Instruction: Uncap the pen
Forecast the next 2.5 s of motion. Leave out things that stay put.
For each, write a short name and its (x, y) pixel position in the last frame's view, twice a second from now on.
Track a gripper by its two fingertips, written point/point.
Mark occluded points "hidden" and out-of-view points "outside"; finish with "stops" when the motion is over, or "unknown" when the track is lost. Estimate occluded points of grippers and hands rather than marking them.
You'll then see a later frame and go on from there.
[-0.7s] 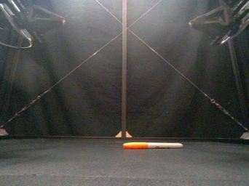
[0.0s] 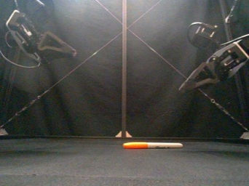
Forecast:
marker pen with orange cap: (153, 146) (153, 146) (150, 141) (147, 137) (135, 118) (132, 115)
robot's left gripper: (68, 56)/(66, 53) (70, 65)/(64, 56) (71, 66)/(64, 57) (89, 79)/(86, 71) (98, 98)/(96, 93) (102, 107)/(101, 103)
robot's right gripper: (178, 95)/(178, 96) (166, 126)/(160, 126) (167, 134)/(162, 133) (153, 116)/(151, 116) (146, 108)/(145, 109) (144, 105)/(143, 106)

